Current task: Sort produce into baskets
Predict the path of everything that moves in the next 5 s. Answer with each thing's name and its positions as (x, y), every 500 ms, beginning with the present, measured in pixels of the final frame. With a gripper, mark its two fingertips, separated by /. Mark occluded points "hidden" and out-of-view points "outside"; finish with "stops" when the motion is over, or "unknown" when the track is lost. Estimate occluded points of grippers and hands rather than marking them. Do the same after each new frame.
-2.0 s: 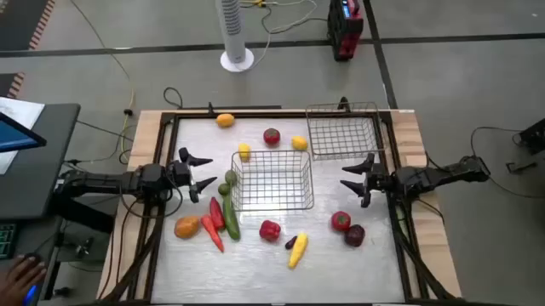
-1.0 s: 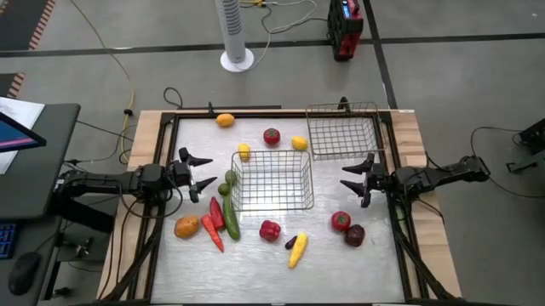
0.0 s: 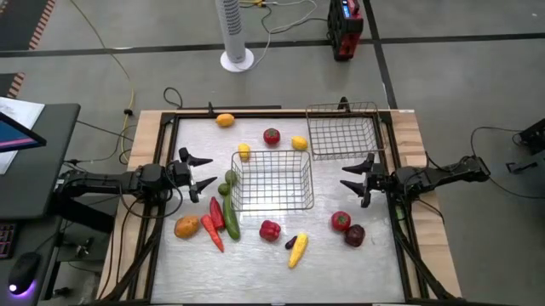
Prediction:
robot's left gripper: (214, 162)/(218, 178) (214, 162)/(218, 178) (214, 162)/(218, 178) (214, 162)/(218, 178) (210, 155)/(213, 167) (214, 169)/(211, 183) (212, 158)/(213, 170) (207, 148)/(212, 163) (220, 158)/(221, 174) (218, 185)/(219, 201) (209, 211)/(210, 225)
robot's right gripper: (340, 182)/(342, 169) (340, 182)/(342, 169) (340, 182)/(342, 169) (340, 182)/(342, 169) (340, 181)/(343, 168) (342, 169)/(346, 156) (349, 155)/(353, 145) (343, 164)/(345, 155) (348, 156)/(349, 146) (338, 147)/(343, 135) (343, 132)/(350, 120)

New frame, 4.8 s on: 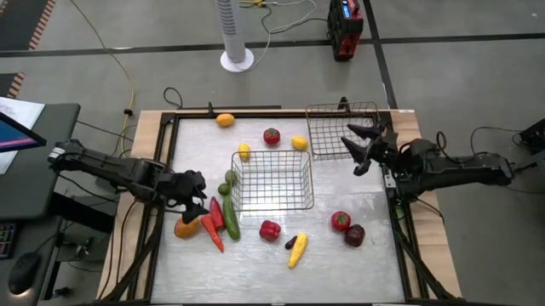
red chili pepper: (216, 212) (216, 212) (216, 212) (216, 212) (217, 211) (217, 211) (214, 207) (218, 185) (247, 164) (277, 151) (288, 150)
robot's left gripper: (207, 200)/(209, 213) (212, 232)/(210, 247) (222, 233)/(218, 250) (223, 231)/(221, 242) (220, 231)/(219, 237) (217, 233)/(217, 233) (205, 226)/(205, 226) (205, 201)/(205, 201) (241, 192)/(241, 192) (275, 166)/(275, 166) (277, 171)/(277, 171)

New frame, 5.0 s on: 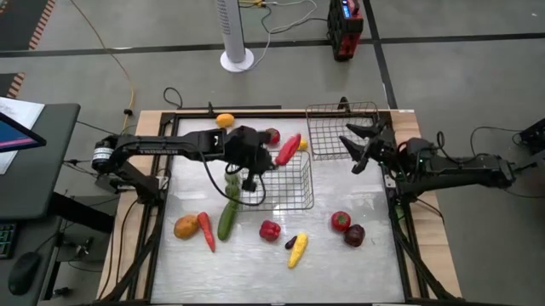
red chili pepper: (288, 150) (271, 167) (267, 178) (262, 179) stops
orange carrot: (207, 231) (207, 231) (207, 231) (207, 231) (207, 231) (207, 231) (207, 230) (206, 230) (205, 227) (205, 225) (216, 224)
robot's left gripper: (277, 171)/(277, 171) (267, 187)/(267, 188) (267, 183)/(266, 187) (244, 192)/(242, 204) (210, 209)/(209, 220) (209, 219)/(205, 229) (212, 227)/(202, 239) (213, 225)/(202, 236) (205, 222)/(197, 229) (206, 220)/(202, 225) (216, 216)/(213, 222)

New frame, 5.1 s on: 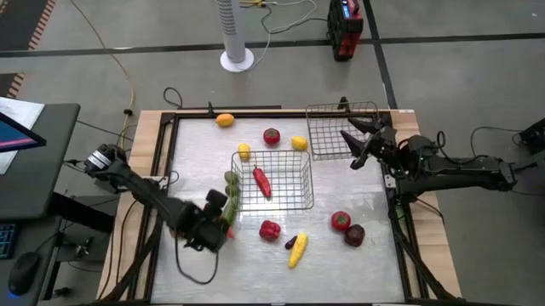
orange carrot: (219, 224) (240, 199) (258, 192) (268, 198) (271, 199) stops
green cucumber: (228, 218) (228, 218) (228, 218) (228, 218) (228, 218) (228, 218) (227, 218) (225, 217) (217, 213) (215, 194) (245, 180)
robot's left gripper: (220, 215)/(217, 221) (249, 194)/(248, 202) (258, 171)/(258, 184) (258, 194)/(256, 211) (219, 213)/(223, 228) (216, 211)/(223, 223) (220, 210)/(229, 224) (218, 208)/(228, 222) (213, 210)/(217, 219) (201, 187)/(205, 198) (245, 175)/(248, 188)

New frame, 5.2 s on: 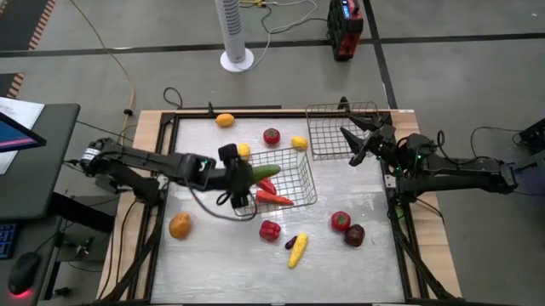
green cucumber: (257, 174) (261, 195) stops
green lime: hidden hidden (231, 178) hidden hidden hidden hidden hidden hidden (268, 133) (299, 127)
robot's left gripper: (250, 165)/(254, 181) (232, 153)/(234, 171) (216, 159)/(219, 173) (225, 166)/(226, 180) (231, 168)/(231, 182) (230, 171)/(231, 184) (230, 174)/(231, 183) (219, 162)/(220, 170) (229, 137)/(233, 145) (265, 128)/(268, 137) (296, 121)/(299, 130)

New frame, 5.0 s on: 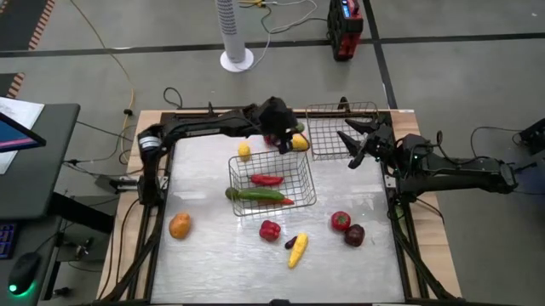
green lime: (298, 128) (313, 124) (331, 136) (353, 139) (358, 134) (356, 130) stops
robot's left gripper: (295, 122)/(297, 131) (312, 119)/(315, 128) (312, 118)/(316, 133) (292, 128)/(292, 143) (236, 162)/(238, 175) (190, 205)/(195, 216) (180, 213)/(186, 225) (176, 220)/(185, 234) (173, 217)/(182, 231) (179, 219)/(185, 230) (207, 228)/(209, 239)

